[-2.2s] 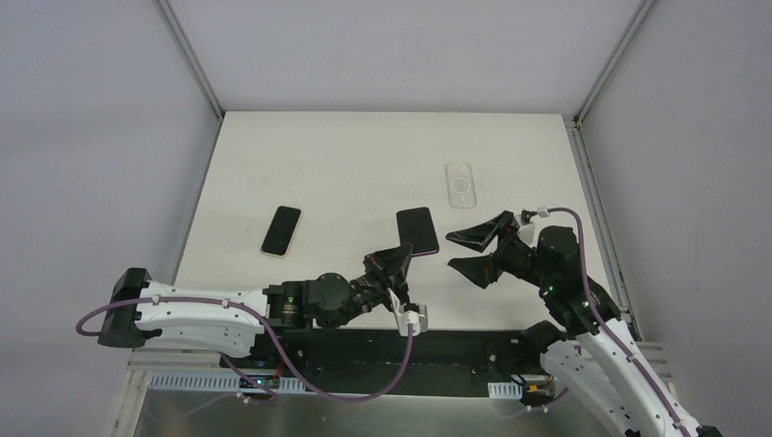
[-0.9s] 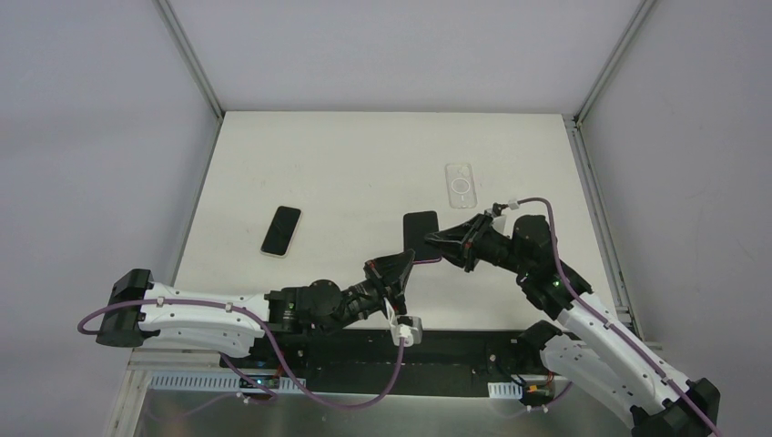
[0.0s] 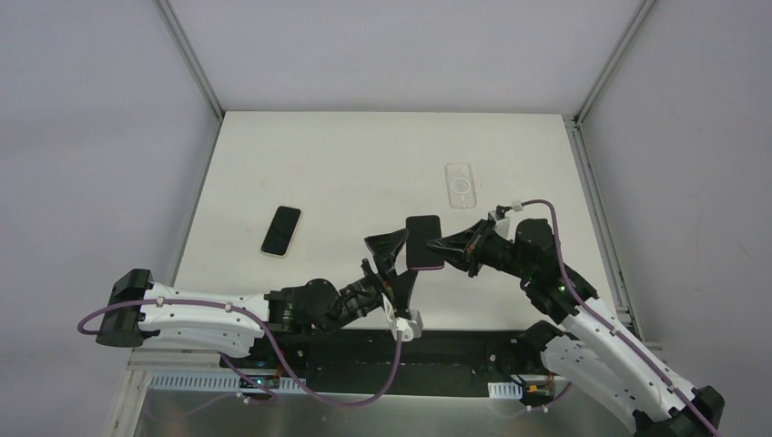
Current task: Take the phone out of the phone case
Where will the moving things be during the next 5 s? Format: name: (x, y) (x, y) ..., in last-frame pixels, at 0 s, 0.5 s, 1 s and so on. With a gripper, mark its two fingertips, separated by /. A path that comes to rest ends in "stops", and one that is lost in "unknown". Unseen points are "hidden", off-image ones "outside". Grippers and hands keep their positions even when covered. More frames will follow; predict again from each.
black phone with purple edge: (423, 243) (478, 253) (465, 258) (452, 261) (450, 259) (449, 258) (448, 257) (448, 258) (409, 241) (381, 213) (378, 193)
robot's left gripper: (409, 232)/(419, 266) (384, 223)/(412, 259) (409, 225)/(423, 242) (433, 238)/(438, 248) (444, 239)/(445, 244) (446, 240)/(446, 242) (448, 241)/(448, 242) (449, 241)/(449, 241) (413, 226)/(414, 226) (370, 197)/(371, 197) (378, 186)/(379, 186)
robot's right gripper: (429, 244)/(429, 245) (483, 258)/(483, 258) (460, 270)/(461, 270) (455, 266)/(455, 266) (453, 264)/(453, 264) (452, 264)/(452, 263) (452, 262)/(452, 262) (451, 265)/(453, 261) (474, 257)/(487, 262) (475, 255)/(496, 267) (466, 262)/(490, 275)

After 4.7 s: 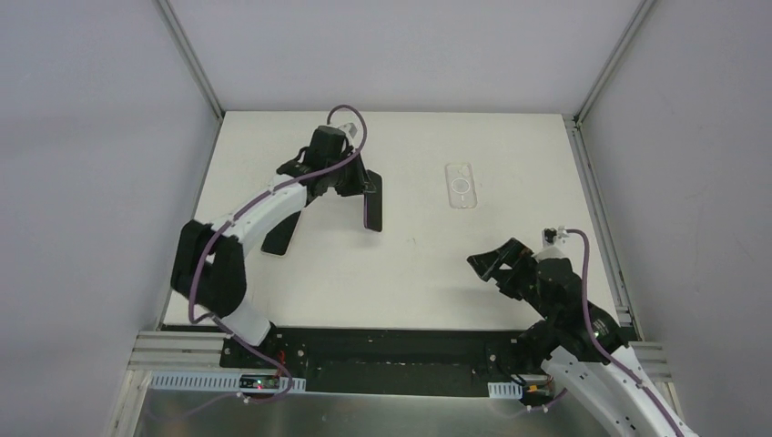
black phone with purple edge: (373, 200) (382, 187) (382, 188) (384, 189) (384, 193) (385, 198) stops
black phone in pale case: (281, 231) (281, 231) (281, 231) (281, 231) (281, 231) (281, 231) (281, 231) (281, 231) (282, 231) (290, 229) (302, 226)
robot's left gripper: (374, 188)/(376, 188) (384, 175)/(385, 174) (384, 177)/(385, 176) (385, 178)/(386, 177) (383, 182)/(385, 181) (379, 187)/(386, 183) (359, 193)/(374, 184) (274, 229)/(296, 211) (260, 237)/(280, 217) (276, 232)/(293, 216) (290, 235)/(311, 219)
robot's right gripper: (470, 258)/(493, 271) (459, 262)/(484, 275) (455, 261)/(480, 274) (456, 261)/(480, 273) (456, 260)/(481, 273) (457, 261)/(482, 273) (459, 262)/(483, 274) (459, 261)/(483, 273) (459, 261)/(483, 273) (458, 262)/(482, 273) (450, 261)/(474, 272)

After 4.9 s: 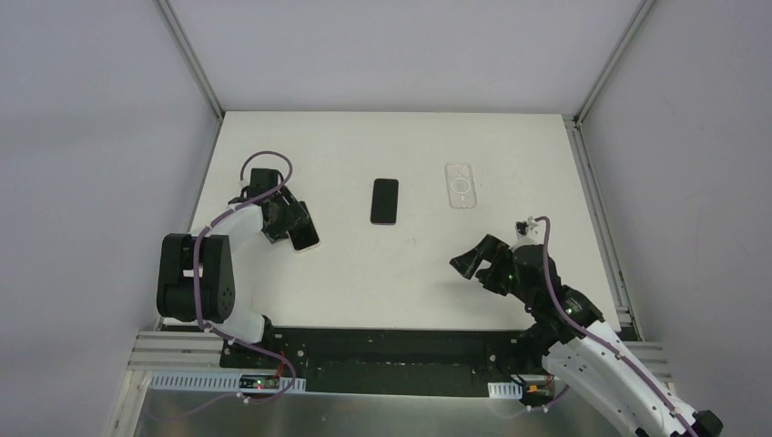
black phone in pale case: (302, 226) (302, 226) (302, 226) (302, 226) (302, 226) (303, 225) (309, 227) (327, 239) (365, 257) (404, 268) (407, 269)
robot's left gripper: (290, 233)/(307, 219) (287, 237)/(313, 220) (277, 227)/(295, 207) (280, 239)/(295, 220) (285, 234)/(295, 221) (292, 232)/(300, 222) (296, 233)/(303, 225) (315, 251)/(321, 245) (353, 273)/(360, 270) (389, 274)/(397, 273) (382, 278)/(399, 277)
robot's right gripper: (452, 261)/(476, 272) (444, 257)/(468, 269) (397, 234)/(416, 244) (332, 204)/(348, 212) (318, 224)/(333, 230) (316, 234)/(325, 236) (324, 239)/(324, 239) (344, 250)/(345, 250) (382, 278)/(383, 278) (415, 291)/(415, 291) (426, 282)/(446, 289)

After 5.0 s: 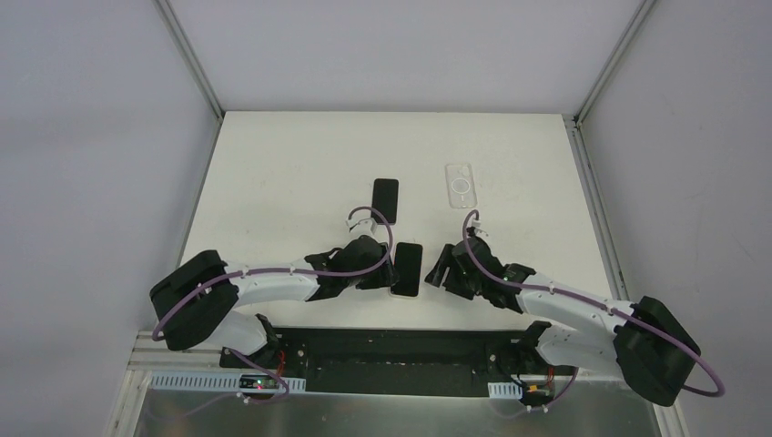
robot's left gripper: (383, 278)/(399, 277) (397, 283)/(408, 283) (400, 284)/(413, 284) (353, 275)/(375, 272) (342, 276)/(366, 269) (342, 282)/(367, 276) stops
robot's right gripper: (427, 279)/(446, 286) (413, 266)/(428, 274) (418, 266)/(434, 273) (420, 271)/(445, 269) (404, 279)/(436, 269) (399, 276)/(431, 265) (398, 270)/(430, 263) (399, 268)/(430, 262) (398, 271)/(429, 264) (400, 276)/(429, 268) (402, 276)/(428, 270)

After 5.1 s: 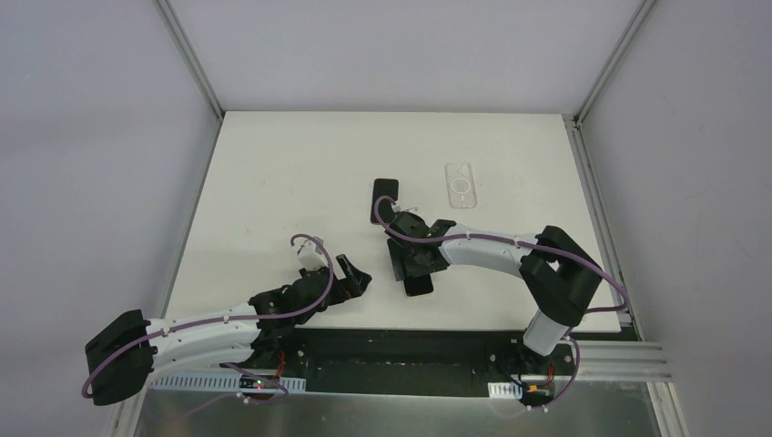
black phone in pale case: (415, 269) (420, 272) (430, 279) (432, 286) (432, 284) (433, 284) (433, 285) (430, 281) (420, 267) (388, 230) (385, 225)
robot's left gripper: (345, 282)/(370, 276) (344, 280)/(369, 272) (356, 265)/(380, 263) (400, 265)/(421, 272) (414, 266)/(429, 270) (420, 265)/(430, 267) (424, 264)/(431, 265) (429, 264)/(431, 264) (423, 258)/(425, 258) (370, 210)/(371, 210) (363, 205)/(363, 205)
robot's right gripper: (402, 276)/(428, 270) (408, 278)/(434, 271) (423, 295)/(447, 282) (422, 300)/(445, 283) (421, 297)/(444, 280) (420, 297)/(444, 280) (420, 298)/(444, 282) (420, 298)/(444, 282) (416, 297)/(446, 278) (430, 268)/(454, 259) (409, 270)/(421, 262)

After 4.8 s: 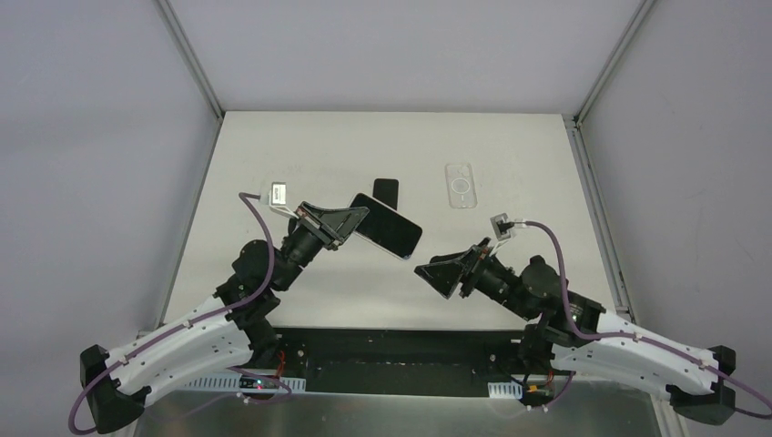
robot's right gripper: (416, 267)/(430, 260) (400, 260)/(405, 256) (392, 252)/(393, 251) (391, 253)/(392, 252) (392, 253)/(392, 252) (396, 255)/(396, 252) (399, 259)/(399, 255) (399, 264)/(400, 259) (402, 281)/(403, 271) (420, 299)/(424, 264) (432, 262)/(443, 250)

